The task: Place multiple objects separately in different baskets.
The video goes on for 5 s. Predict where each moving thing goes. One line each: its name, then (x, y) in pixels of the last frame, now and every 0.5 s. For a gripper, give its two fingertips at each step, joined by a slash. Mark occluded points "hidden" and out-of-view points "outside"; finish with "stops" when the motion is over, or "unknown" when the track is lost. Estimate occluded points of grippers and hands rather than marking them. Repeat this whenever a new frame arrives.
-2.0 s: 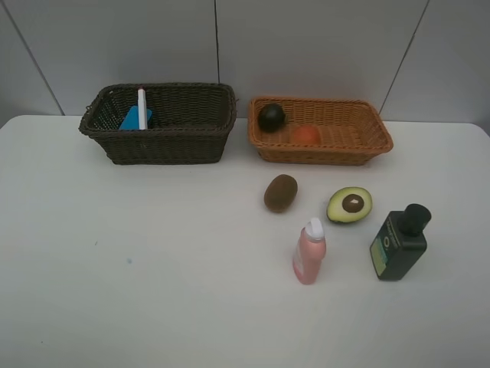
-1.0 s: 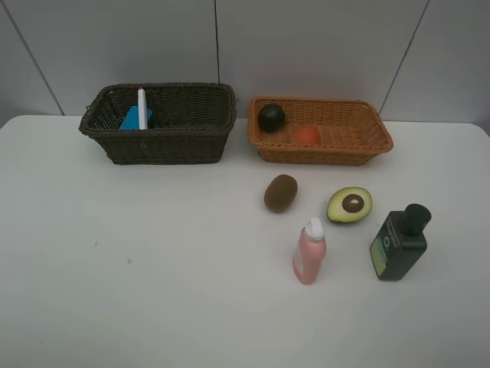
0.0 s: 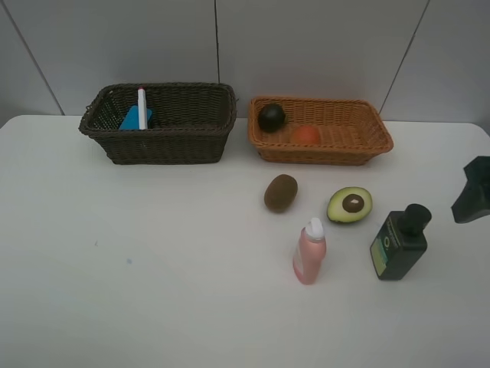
dark green bottle: (400, 243) (400, 243) (400, 243) (400, 243) (400, 243) (400, 243) (399, 243) (411, 219) (325, 111) (233, 67) (213, 108)
black robot gripper: (456, 222)/(488, 219) (430, 226)/(480, 222) (405, 231)/(469, 226) (381, 226)/(440, 220) (375, 238)/(431, 231) (372, 247)/(422, 240) (383, 249)/(412, 243) (399, 225)/(424, 219) (314, 117)/(334, 112) (224, 72)/(241, 69) (209, 111)/(229, 107)

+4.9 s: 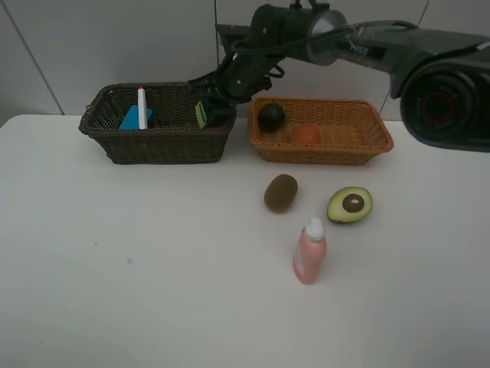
dark green bottle: (217, 108) (194, 108) (180, 108) stops
pink bottle with white cap: (309, 252) (309, 252) (309, 252) (309, 252) (309, 252) (310, 253) (312, 254) (314, 254) (287, 178) (233, 102) (219, 92)
black robot gripper: (208, 114)/(225, 111) (214, 92)/(248, 88) (243, 119)/(288, 110) (292, 206)/(341, 189) (295, 239)/(345, 223) (298, 258)/(345, 244) (301, 262)/(340, 249) (305, 266)/(335, 254) (276, 187)/(302, 176) (223, 108)/(245, 100) (210, 97)/(230, 90)

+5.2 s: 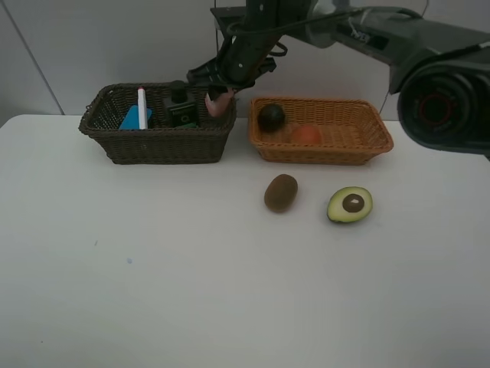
pink bottle with white cap: (221, 96) (207, 114) stops
avocado half: (349, 205) (349, 205) (349, 205) (349, 205) (349, 205) (349, 205) (349, 205) (352, 202) (357, 195) (361, 113) (349, 120)
black robot gripper: (213, 100)/(232, 94) (208, 106)/(247, 97) (242, 78)/(290, 68) (339, 152)/(395, 156) (354, 165)/(404, 190) (343, 180)/(389, 205) (331, 194)/(375, 219) (327, 201)/(368, 222) (333, 197)/(371, 211) (337, 116)/(375, 116) (329, 125)/(363, 120)

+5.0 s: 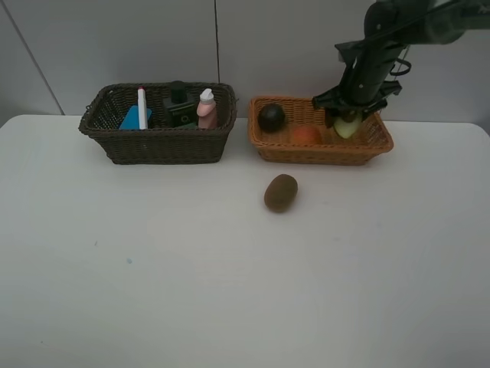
brown kiwi: (281, 193) (281, 193) (281, 193) (281, 193) (281, 193) (281, 193) (281, 193) (279, 192) (280, 189) (285, 181) (311, 134)
black robot gripper: (328, 127)/(361, 122) (336, 129)/(370, 126) (330, 128)/(373, 129) (266, 149)/(317, 155) (255, 175)/(308, 179) (251, 198)/(300, 202) (251, 197)/(299, 201) (252, 207)/(296, 210) (259, 205)/(299, 207) (265, 198)/(299, 195) (292, 147)/(325, 144)

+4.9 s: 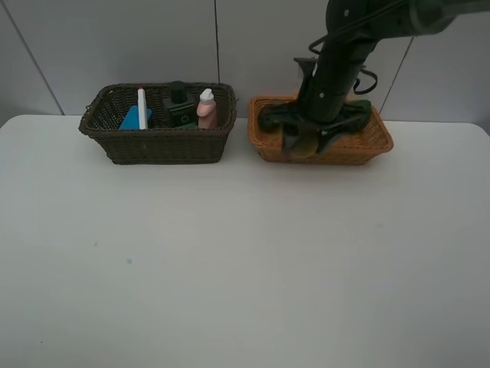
brown kiwi: (305, 142) (328, 108) (358, 132) stops
black robot gripper: (286, 156)/(319, 153) (311, 122)/(342, 118) (313, 123)/(351, 117) (373, 93)/(419, 98) (448, 120)/(485, 127) outside outside outside outside outside outside

